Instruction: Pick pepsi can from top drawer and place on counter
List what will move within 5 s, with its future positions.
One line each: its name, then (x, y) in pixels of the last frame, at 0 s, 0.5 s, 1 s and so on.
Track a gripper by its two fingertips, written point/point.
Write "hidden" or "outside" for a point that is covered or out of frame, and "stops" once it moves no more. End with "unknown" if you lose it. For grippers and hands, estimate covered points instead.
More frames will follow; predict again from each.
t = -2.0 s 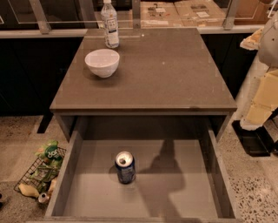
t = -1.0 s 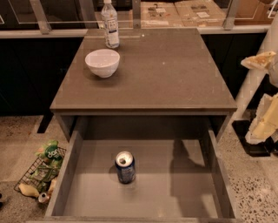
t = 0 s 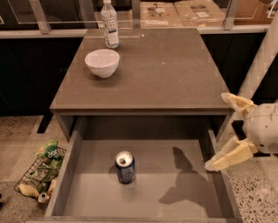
white robot gripper with yellow fingers: (222, 95)/(206, 167) (210, 105)/(192, 173) (198, 115)/(179, 180) (186, 123)/(165, 185) (171, 128)/(152, 189) (156, 134)/(138, 192) (146, 137)/(128, 194) (132, 143)/(120, 183) (119, 149)/(112, 173) stops

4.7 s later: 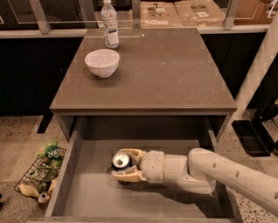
blue pepsi can: (122, 168) (122, 166) (120, 156) (118, 142) (116, 128) (117, 90) (119, 70) (126, 62) (146, 57) (166, 54) (178, 58)
white robot gripper with yellow fingers: (119, 151)/(112, 173) (118, 149)/(111, 172) (117, 137)/(107, 162) (115, 120)/(102, 148) (113, 104)/(98, 134) (116, 63)/(95, 93) (120, 41)/(96, 71) (127, 33)/(103, 62) (150, 31)/(125, 54) (173, 31)/(148, 49) (185, 40)/(163, 52)

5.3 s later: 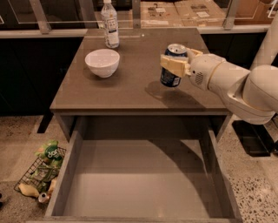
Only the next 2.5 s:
blue pepsi can: (173, 65) (171, 71) (169, 73) stops
white robot gripper with yellow fingers: (181, 49)/(161, 59) (178, 55)/(159, 64) (176, 57)/(157, 67) (176, 57)/(156, 67) stops

